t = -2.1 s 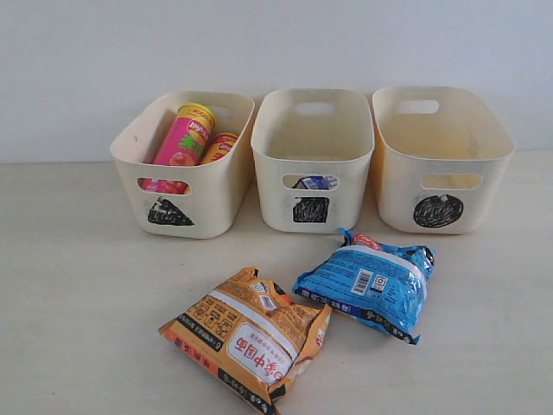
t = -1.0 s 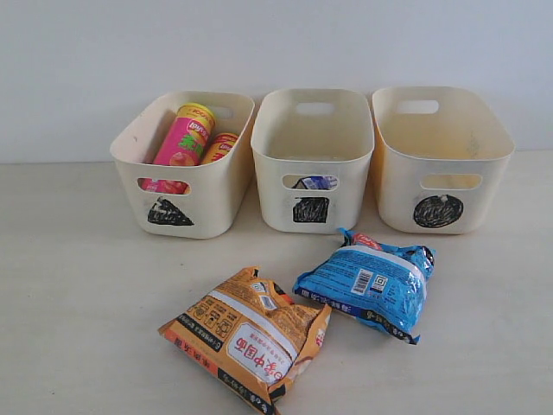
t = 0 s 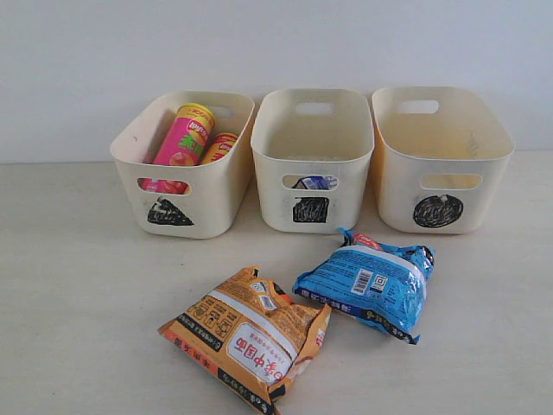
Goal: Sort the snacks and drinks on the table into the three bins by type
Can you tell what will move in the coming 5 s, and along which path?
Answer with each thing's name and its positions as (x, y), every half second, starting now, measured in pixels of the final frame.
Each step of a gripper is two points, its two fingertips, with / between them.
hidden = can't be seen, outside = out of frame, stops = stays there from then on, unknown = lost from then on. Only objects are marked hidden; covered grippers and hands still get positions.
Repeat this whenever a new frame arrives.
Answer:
blue instant noodle packet: (370, 285) (370, 285) (370, 285) (370, 285) (370, 285) (368, 285) (359, 286) (345, 284) (355, 251) (372, 179) (406, 102)
robot's right gripper: outside outside outside outside (487, 256)/(487, 256) (430, 264)/(479, 304) (374, 272)/(421, 310) (354, 295)/(368, 306) (368, 262)/(377, 268) (375, 197)/(384, 203) (413, 103)/(424, 107)

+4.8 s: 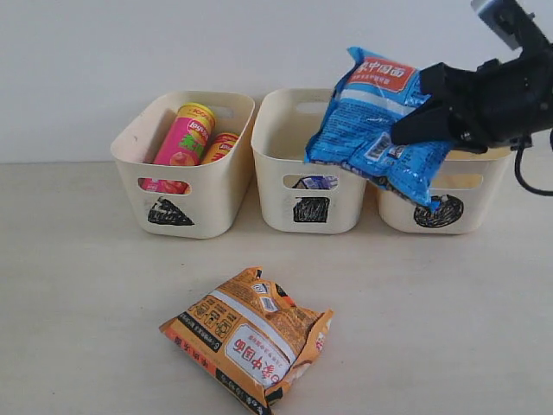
blue instant noodle packet: (382, 126) (443, 66) (443, 113) (435, 158) (435, 158) (435, 158) (435, 158) hidden hidden hidden (435, 158)
robot's right gripper: (392, 137)/(402, 142) (454, 62)/(467, 64) (438, 88)/(449, 89) (417, 96)/(472, 102) (435, 81)/(435, 81) (426, 146)/(426, 146) (345, 276)/(345, 276) (206, 356)/(264, 290) (208, 366)/(262, 294) (209, 375)/(256, 287) (199, 393)/(239, 297)

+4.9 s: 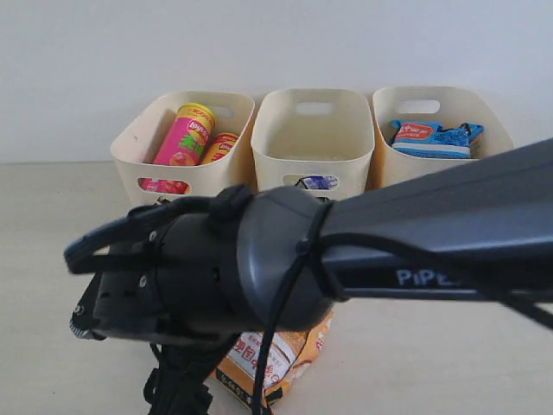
orange instant noodle packet: (250, 335) (250, 335) (250, 330) (250, 294) (325, 195) (388, 118) (402, 128) (416, 139) (424, 145) stops
robot's right gripper: (195, 383)/(238, 288) (219, 398)/(250, 305) (256, 362)/(267, 318) (263, 313)/(271, 280) (298, 219)/(311, 183) (387, 114)/(413, 91) (440, 69)/(470, 61) (421, 104)/(452, 95) (447, 103)/(483, 92) (520, 159)/(521, 158) (551, 176)/(551, 176)

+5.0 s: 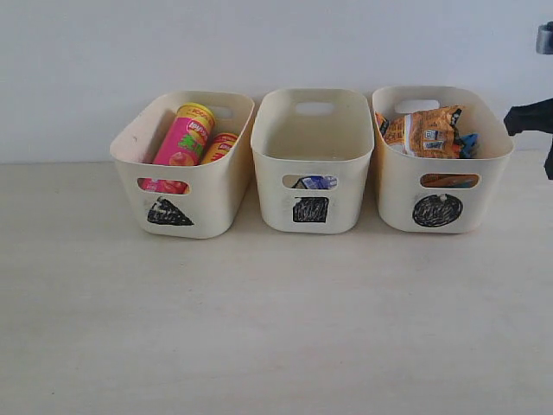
orange instant noodle packet: (425, 146) (425, 146) (425, 146) (425, 146) (425, 146) (430, 158) stops
robot's right gripper: (551, 176)/(551, 176) outside outside outside outside outside outside outside outside outside outside

